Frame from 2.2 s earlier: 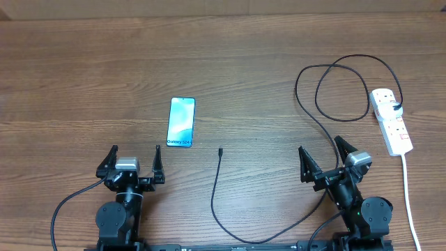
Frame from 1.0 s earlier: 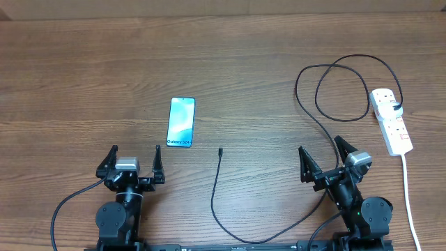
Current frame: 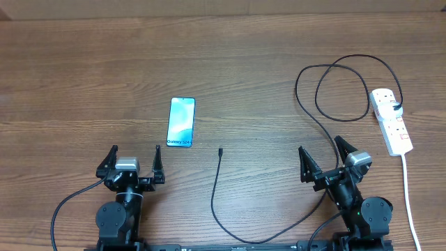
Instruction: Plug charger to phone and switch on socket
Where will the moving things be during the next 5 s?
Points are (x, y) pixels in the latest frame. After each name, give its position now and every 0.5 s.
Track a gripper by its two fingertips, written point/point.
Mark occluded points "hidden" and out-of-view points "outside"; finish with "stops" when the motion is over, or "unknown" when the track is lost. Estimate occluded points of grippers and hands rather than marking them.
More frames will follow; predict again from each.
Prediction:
robot's left gripper: (118, 146)/(156, 148) (118, 146)/(156, 148) (122, 147)/(159, 148) (125, 153)/(162, 153) (138, 96)/(176, 94) (182, 93)/(182, 93) (195, 120)/(218, 115) (187, 115)/(219, 111) (170, 105)/(203, 100) (165, 118)/(197, 116) (167, 124)/(197, 124)

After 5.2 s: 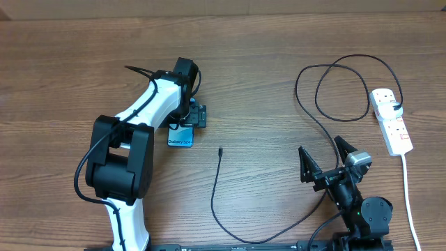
Galaxy phone with blue screen: (182, 122) (184, 123) (184, 123) (184, 123) (183, 123) (195, 125) (207, 121) (216, 115) (219, 113) (224, 115) (226, 116)
robot's left gripper: (168, 125)/(198, 125) (170, 127)/(199, 127) (169, 126)/(194, 123) (170, 126)/(194, 123) (170, 126)/(192, 123) (182, 129)/(203, 125) (198, 127)/(214, 119) (210, 121)/(222, 111) (212, 118)/(224, 108) (217, 121)/(230, 113) (219, 122)/(232, 114)
robot's right gripper: (302, 148)/(335, 138) (302, 148)/(335, 138) (302, 148)/(335, 138) (302, 148)/(335, 138) (302, 148)/(335, 138) (302, 148)/(335, 138) (289, 159)/(316, 143) (292, 142)/(316, 138) (257, 122)/(269, 122) (220, 126)/(235, 126) (217, 124)/(232, 126)

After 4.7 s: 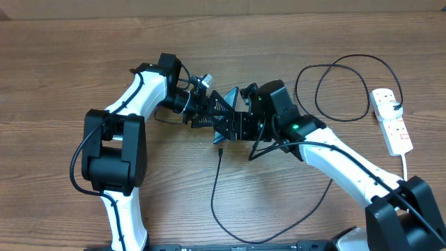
Galaxy phone with blue screen: (226, 116) (226, 116) (226, 115) (226, 109) (225, 100) (226, 102) (227, 107) (229, 106) (233, 106) stops
robot's left gripper: (218, 122)/(231, 113) (218, 122)/(231, 114) (217, 123)/(233, 113) (221, 110)/(228, 100) (221, 103)/(224, 95) (222, 102)/(223, 99) (229, 108)/(232, 103) (237, 100)/(237, 98) (239, 98)/(239, 98) (241, 101)/(241, 101) (240, 102)/(241, 100)
robot's right gripper: (216, 127)/(232, 128) (219, 123)/(231, 125) (230, 122)/(230, 122) (233, 111)/(233, 111) (230, 110)/(230, 110) (229, 114)/(229, 114) (231, 123)/(231, 123) (232, 120)/(232, 120) (234, 119)/(236, 121) stops

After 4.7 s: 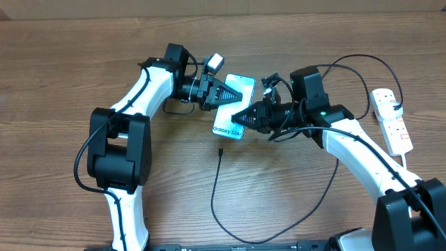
Galaxy phone with blue screen: (233, 107) (233, 110) (232, 112) (210, 114) (188, 110) (179, 109) (178, 112) (179, 114) (172, 110) stops
robot's left gripper: (241, 100)/(241, 99) (242, 102)/(242, 101) (244, 107)/(244, 107) (214, 107)/(214, 106) (188, 97)/(188, 97) (184, 100)/(184, 100) (184, 102)/(184, 102) (185, 104)/(185, 104) (177, 100)/(177, 100) stops
robot's right gripper: (235, 121)/(236, 121) (236, 122)/(236, 122) (239, 120)/(251, 125) (245, 132)/(262, 137) (231, 148)/(255, 147) (213, 142)/(245, 143) (205, 152)/(237, 153) (217, 154)/(229, 155) (221, 154)/(225, 155) (228, 156)/(228, 156) (266, 134)/(266, 134)

